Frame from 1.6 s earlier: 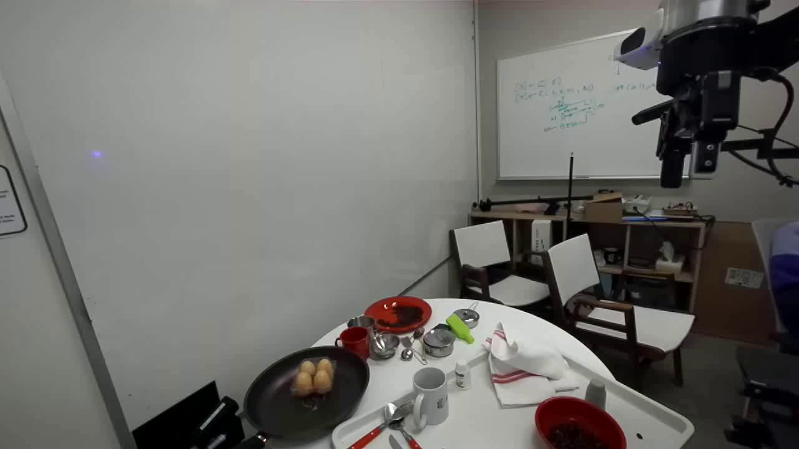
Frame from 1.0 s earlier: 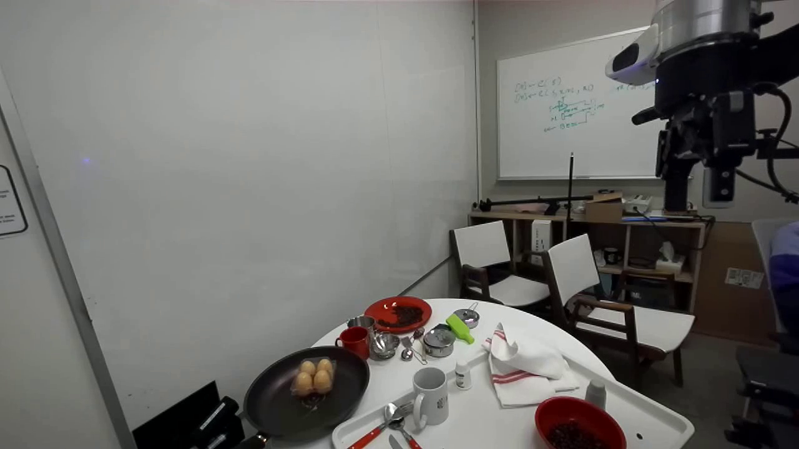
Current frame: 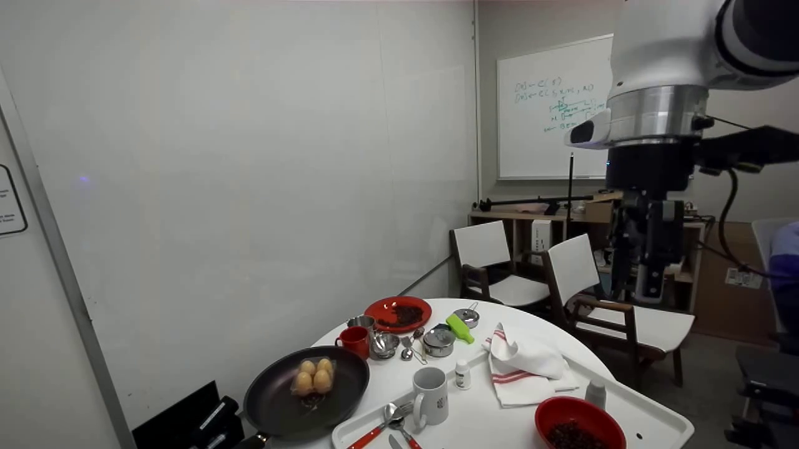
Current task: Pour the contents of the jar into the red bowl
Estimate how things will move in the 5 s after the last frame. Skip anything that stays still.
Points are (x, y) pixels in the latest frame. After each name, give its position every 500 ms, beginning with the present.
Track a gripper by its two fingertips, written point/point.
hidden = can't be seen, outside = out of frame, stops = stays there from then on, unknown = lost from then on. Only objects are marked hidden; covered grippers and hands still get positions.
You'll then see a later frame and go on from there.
gripper: (618, 279)/(642, 300) (554, 327)/(577, 378) (507, 340)/(512, 391) (491, 375)/(485, 426) (502, 406)/outside (504, 418)/outside (518, 402)/outside (534, 430)/outside (532, 446)/outside (498, 448)/outside outside

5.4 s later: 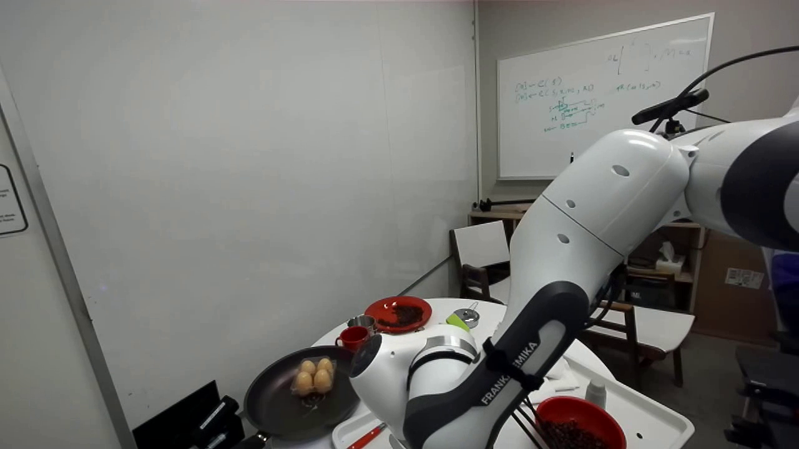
clear plastic measuring cup: hidden hidden hidden (513, 443) (552, 425) (586, 411) (603, 404) (618, 392) (626, 373) (612, 366) (592, 376)
gripper: outside outside outside (473, 436)/(471, 448) (513, 405)/(511, 415) (547, 392)/(544, 400) (573, 380)/(566, 386) (601, 367)/(591, 372) (622, 350)/(611, 351) (612, 341)/(601, 342) (589, 350)/(577, 351)

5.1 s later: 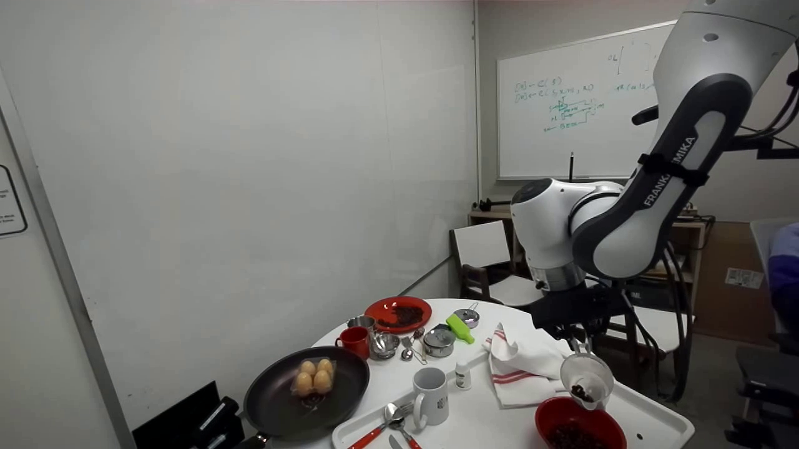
clear plastic measuring cup: (587, 379) (593, 368) (601, 362) (588, 367) (576, 360) (576, 358) (574, 366) hidden hidden hidden hidden
gripper: (588, 348)/(576, 350) (593, 335)/(581, 337) (596, 327)/(585, 330) (581, 332)/(571, 336) (569, 320)/(559, 324) (567, 319)/(559, 323) (563, 330)/(555, 335) (566, 320)/(557, 324) (572, 302)/(562, 304) (578, 297)/(568, 298) (582, 291)/(572, 291)

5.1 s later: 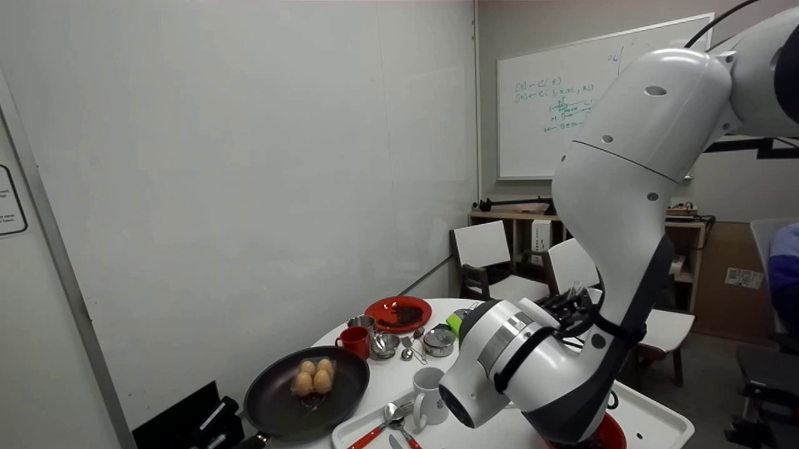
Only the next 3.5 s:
clear plastic measuring cup: hidden hidden (572, 397) (551, 413) (535, 429) (524, 443) hidden hidden
gripper: (583, 290)/(572, 290) (566, 318)/(556, 319) (544, 346)/(535, 350) (524, 367)/(515, 373) (505, 387)/(497, 395) (494, 416)/(489, 426) outside outside

